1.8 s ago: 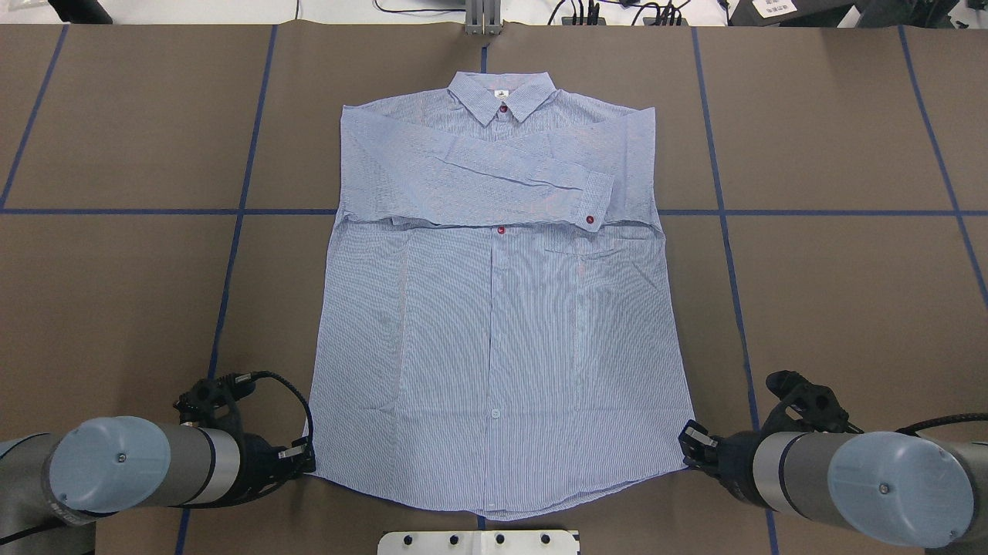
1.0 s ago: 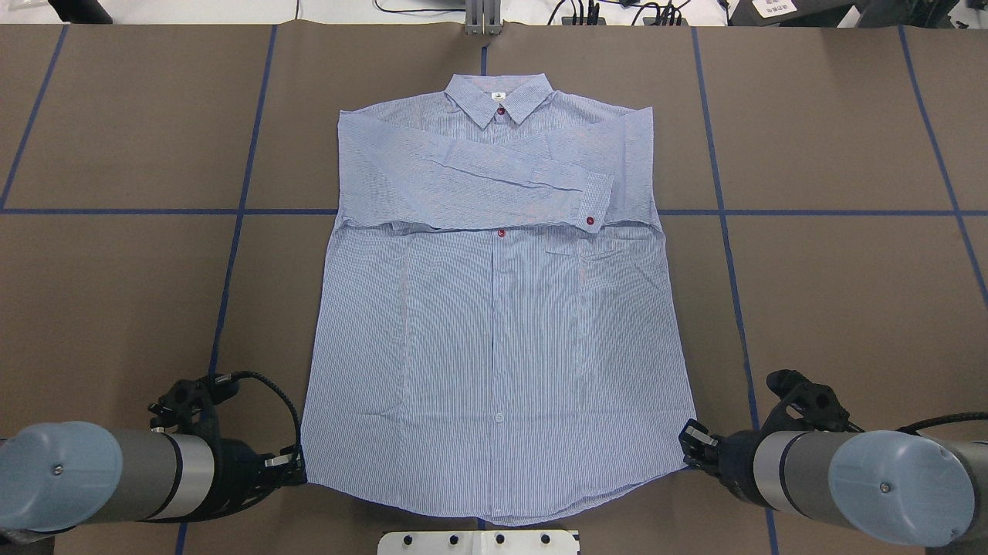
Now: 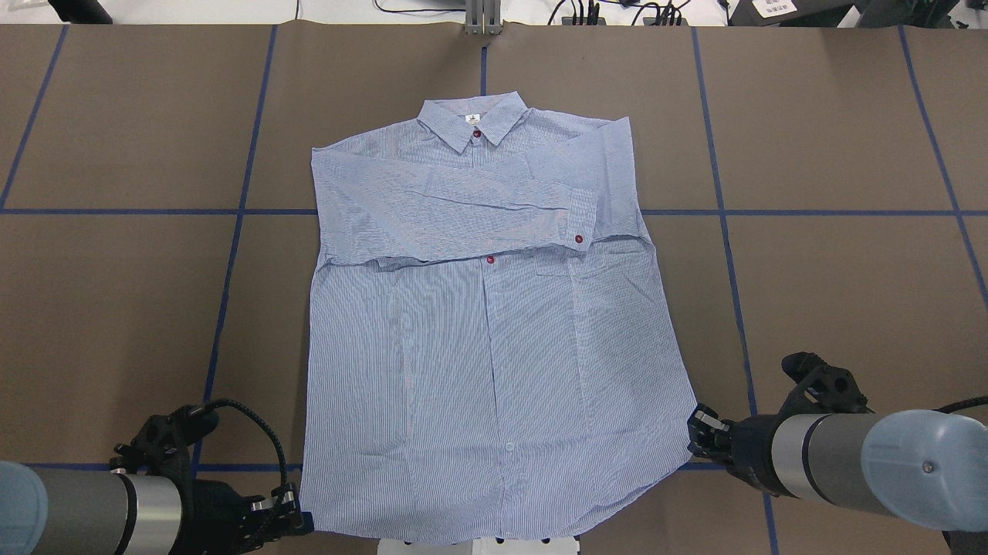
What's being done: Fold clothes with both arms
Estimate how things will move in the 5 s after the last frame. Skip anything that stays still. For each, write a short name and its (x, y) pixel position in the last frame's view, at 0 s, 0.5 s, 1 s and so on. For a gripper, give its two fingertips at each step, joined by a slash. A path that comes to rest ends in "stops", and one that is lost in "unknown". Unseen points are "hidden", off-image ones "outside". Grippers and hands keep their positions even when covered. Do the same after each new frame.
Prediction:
blue striped shirt: (488, 327) (485, 296) (483, 266) (482, 250) (482, 247) (480, 239) (478, 228) (476, 216) (474, 210) stops
robot's left gripper: (309, 521)/(309, 520) (304, 459)/(304, 458) (262, 376)/(263, 376) (240, 330)/(240, 329) (270, 302)/(271, 302) (285, 263)/(285, 262) (287, 190)/(288, 190) (285, 162)/(286, 162) (293, 146)/(293, 145) (297, 138)/(297, 138) (297, 136)/(298, 135)
robot's right gripper: (692, 444)/(694, 445) (696, 378)/(698, 379) (705, 336)/(707, 338) (690, 287)/(691, 289) (685, 264)/(686, 266) (676, 243)/(678, 245) (669, 196)/(670, 198) (647, 142)/(648, 143) (636, 118)/(637, 119) (630, 120)/(631, 121) (627, 122)/(628, 124)

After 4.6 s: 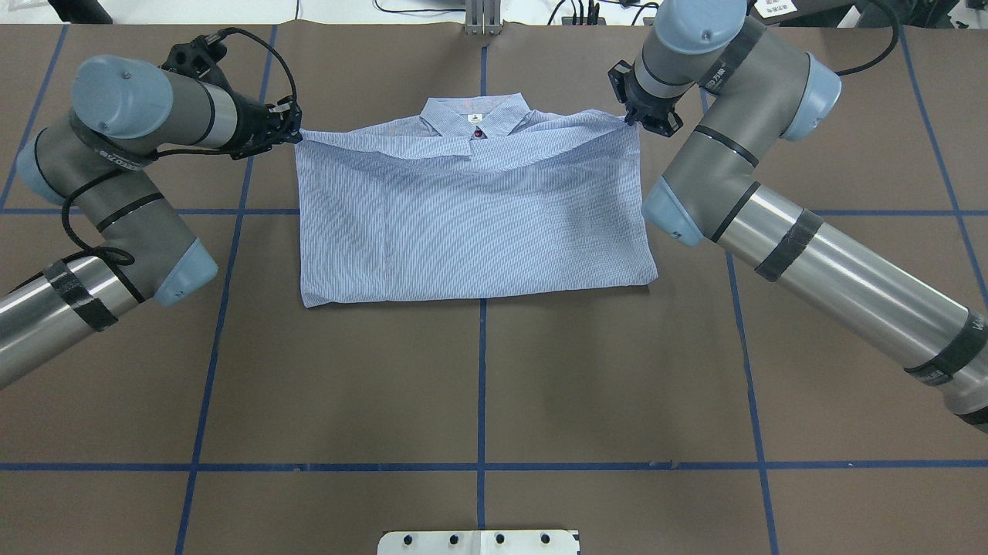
blue striped shirt: (474, 207) (475, 207) (476, 207) (476, 207) (476, 207) (476, 207) (476, 207) (476, 207) (477, 208) (490, 219) (538, 284)
robot's left gripper: (297, 137)/(298, 137) (297, 136)/(299, 135) (295, 138)/(305, 131) (298, 128)/(311, 119) (292, 124)/(307, 113) stops
robot's right gripper: (630, 120)/(631, 121) (626, 122)/(628, 124) (619, 114)/(632, 127) (608, 124)/(633, 150) (626, 205)/(655, 239) (645, 244)/(674, 279) (635, 245)/(661, 280) (637, 251)/(655, 275) (649, 264)/(649, 265) (685, 300)/(686, 300) (696, 428)/(697, 429)

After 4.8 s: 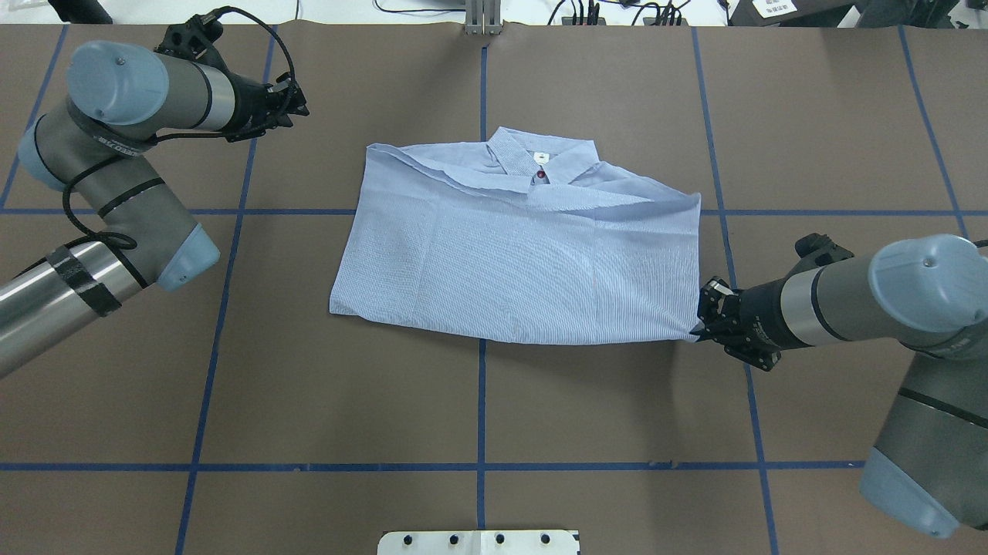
blue striped shirt: (522, 245) (572, 365) (577, 378) (577, 378) (577, 378) (577, 378) (577, 378) (577, 378) (574, 375) (558, 361) (516, 323)
robot's left gripper: (291, 121)/(306, 110) (299, 118)/(314, 107) (319, 152)/(337, 138) (348, 256)/(370, 235) (367, 322)/(390, 300) (370, 343)/(394, 320) (371, 349)/(393, 328) (378, 336)/(384, 330) (378, 327)/(379, 327) (367, 273)/(367, 273) (374, 159)/(375, 159)
robot's right gripper: (695, 374)/(696, 375) (707, 535)/(710, 538) (694, 508)/(751, 552) (646, 343)/(697, 396) (615, 258)/(659, 305) (606, 243)/(650, 289) (608, 239)/(651, 286) (611, 235)/(654, 281) (613, 232)/(655, 279) (614, 230)/(656, 278) (615, 222)/(657, 270)

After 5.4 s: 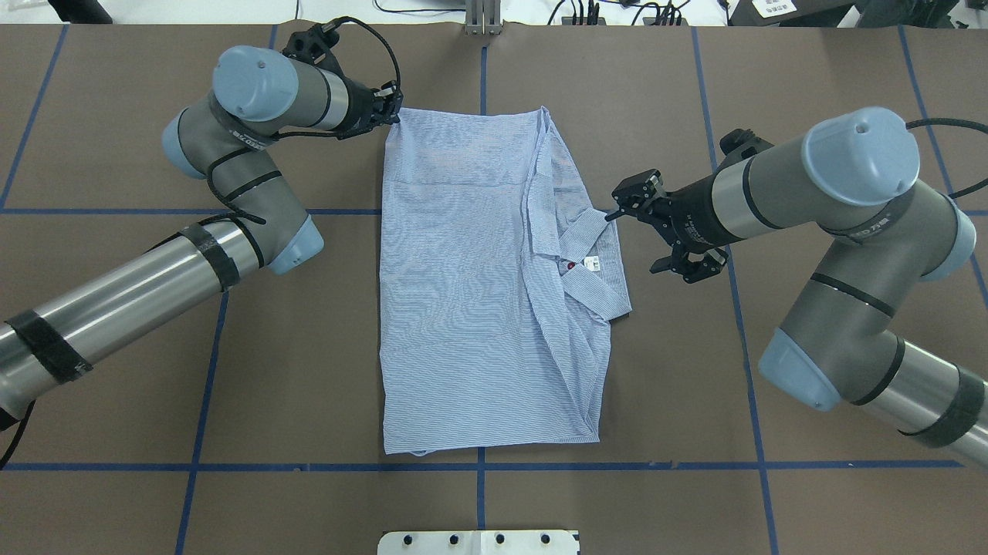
robot's left gripper: (394, 120)/(395, 120) (387, 102)/(400, 94) (296, 89)/(327, 71) (236, 91)/(266, 74) stops
robot's right gripper: (610, 219)/(651, 266) (586, 217)/(627, 262) (531, 249)/(576, 289) (512, 323)/(535, 330) (525, 355)/(525, 355) (546, 357)/(546, 357) (607, 349)/(607, 349) (623, 348)/(623, 348) (593, 345)/(594, 345) (561, 354)/(590, 385) (560, 378)/(597, 418)

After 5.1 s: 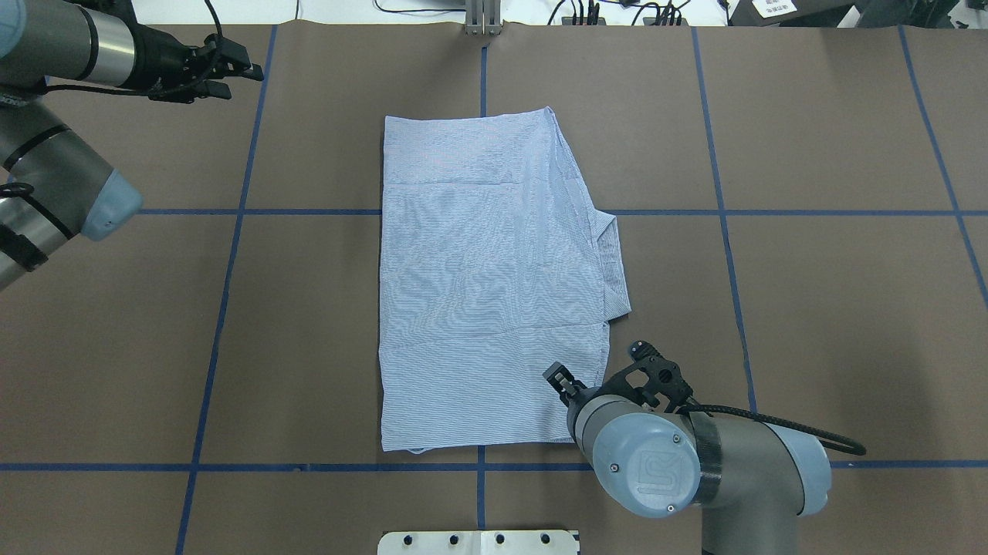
robot's left gripper: (231, 92)/(261, 76) (231, 93)/(261, 76) (230, 93)/(261, 76) (231, 93)/(261, 76) (231, 93)/(261, 76) (236, 91)/(266, 73) (293, 140)/(317, 110) (325, 295)/(346, 264) (347, 395)/(371, 367) (354, 436)/(381, 410) (363, 447)/(387, 424)
robot's right gripper: (560, 381)/(597, 421) (566, 381)/(601, 419) (566, 384)/(599, 418) (564, 386)/(592, 416) (572, 399)/(574, 401) (568, 397)/(569, 398) (563, 412)/(564, 413) stops

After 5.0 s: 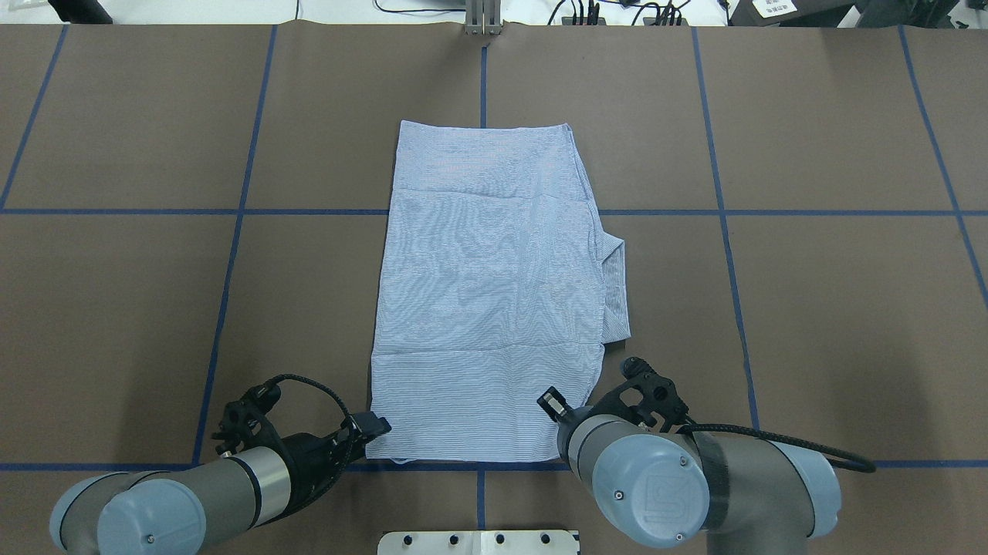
blue striped shirt: (491, 296) (491, 296) (491, 298) (496, 327) (499, 349) (494, 318) (492, 299) (492, 284) (492, 269) (492, 257) (492, 253)
robot's left gripper: (363, 446)/(387, 423) (374, 443)/(384, 433) (383, 440)/(384, 440) (392, 464)/(393, 463) (391, 455)/(392, 455) (397, 368)/(397, 368) (388, 294)/(388, 293) (386, 225)/(387, 224) (375, 201)/(376, 201) (375, 189)/(375, 188) (345, 171)/(359, 149)
robot's right gripper: (564, 420)/(565, 421) (565, 420)/(566, 421) (570, 421)/(571, 422) (594, 437)/(595, 438) (612, 424)/(613, 426) (592, 356)/(593, 358) (605, 313)/(606, 314) (574, 253)/(574, 254) (557, 217)/(557, 218) (550, 200)/(551, 201) (547, 151)/(568, 177)

